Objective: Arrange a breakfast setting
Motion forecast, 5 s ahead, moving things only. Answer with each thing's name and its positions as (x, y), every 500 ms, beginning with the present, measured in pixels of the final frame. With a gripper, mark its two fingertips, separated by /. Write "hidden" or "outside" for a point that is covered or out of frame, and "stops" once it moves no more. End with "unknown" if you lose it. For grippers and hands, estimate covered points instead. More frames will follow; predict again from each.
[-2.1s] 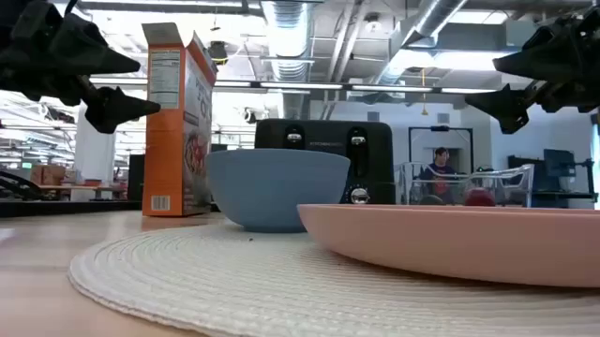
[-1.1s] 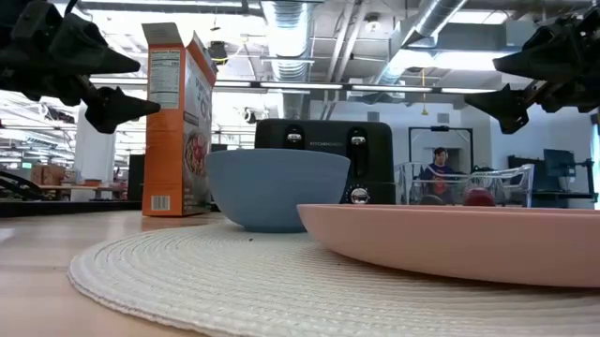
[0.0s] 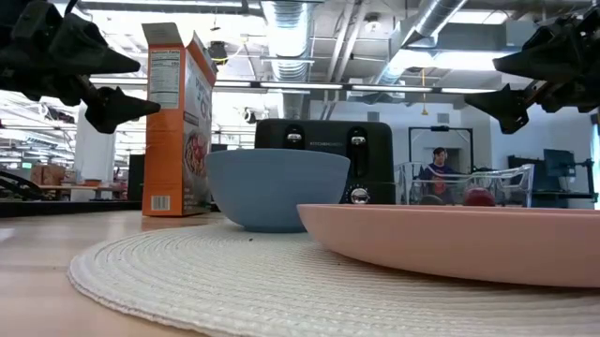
robot's left gripper: (158, 107)/(138, 69) (159, 108)/(145, 72) (152, 117)/(151, 79) (115, 123)/(138, 87) (126, 138)/(162, 105) (128, 143)/(165, 115) (142, 146)/(180, 127) (148, 145)/(187, 133) (149, 148)/(191, 143) stops

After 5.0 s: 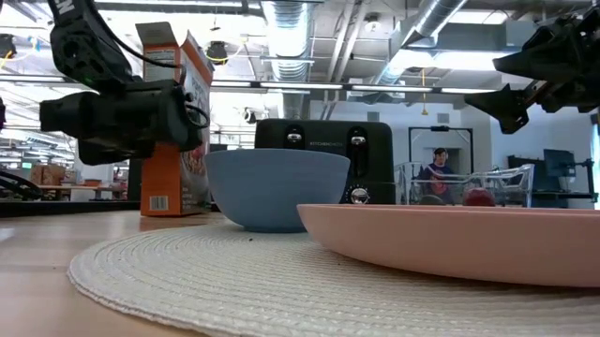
orange cereal box: (175, 127) (172, 127) (168, 126) (171, 126) (183, 125) (189, 128) (188, 127) (186, 112) (187, 94) (191, 67) (177, 49)
robot's left gripper: (146, 148)/(189, 141) (146, 147)/(188, 143) (144, 148)/(185, 144) (150, 146)/(181, 145) (171, 139)/(199, 143) (174, 144)/(200, 147) (175, 142)/(198, 146) (171, 128)/(193, 133) (172, 98)/(189, 102) (173, 73)/(181, 71) (159, 51)/(159, 47)

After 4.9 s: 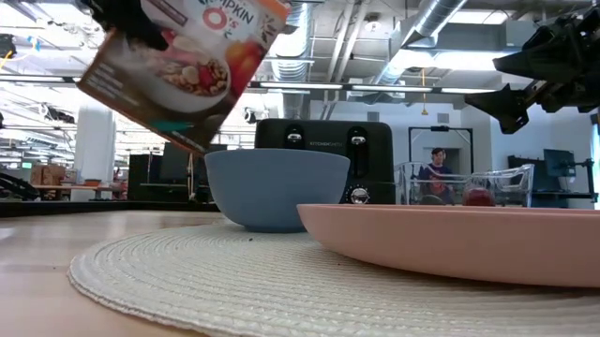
orange cereal box: (186, 51) (142, 41) (112, 42) (129, 49) (146, 56) (160, 58) (170, 52) (178, 48) (182, 46) (185, 45) (188, 41)
robot's left gripper: (165, 52)/(167, 48) (127, 40)/(120, 32) (102, 37)/(77, 20) (110, 51)/(81, 41) (132, 53)/(102, 53) (144, 51)/(112, 56) (156, 45)/(126, 55) (163, 45)/(133, 56) (169, 41)/(141, 54) (172, 36)/(144, 51) (176, 32)/(148, 48)

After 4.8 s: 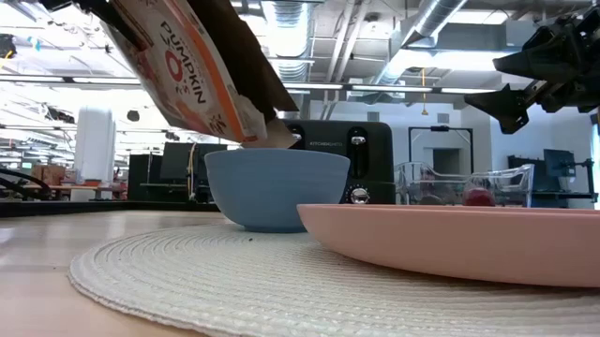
robot's left gripper: (173, 35)/(145, 49) (177, 23)/(150, 41) (183, 22)/(156, 41) (184, 20)/(158, 39) (184, 16)/(159, 36) (184, 17)/(159, 37) (185, 19)/(159, 38) (185, 15)/(159, 35) (184, 17)/(158, 37) stops

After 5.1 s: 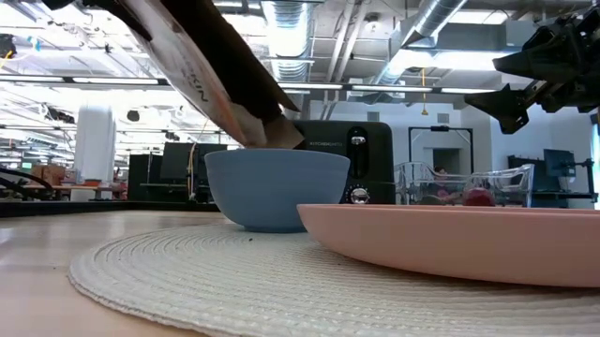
orange cereal box: (187, 42) (190, 44) (192, 45) (197, 43) (193, 35) (185, 25) (178, 15) (169, 30) (171, 65) (175, 97) (178, 119)
robot's left gripper: (180, 19)/(153, 38) (181, 21)/(155, 39) (184, 20)/(158, 39) (184, 20)/(157, 39) (170, 22)/(144, 39) (159, 20)/(137, 33) (157, 6)/(157, 12) (150, 28)/(169, 27) (152, 83)/(175, 82) (159, 115)/(182, 116) (162, 141)/(188, 140)

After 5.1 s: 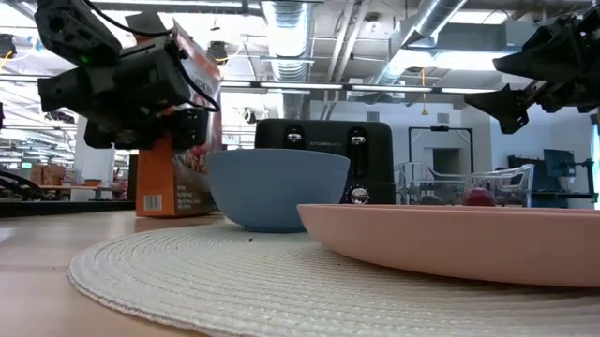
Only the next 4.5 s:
orange cereal box: (179, 123) (189, 124) stops
robot's left gripper: (163, 143)/(190, 142) (168, 151)/(204, 150) (168, 150)/(208, 144) (166, 126)/(203, 119) (158, 90)/(182, 74) (155, 74)/(141, 36) (140, 55)/(78, 14) (143, 71)/(87, 47) (143, 53)/(86, 19) (134, 33)/outside

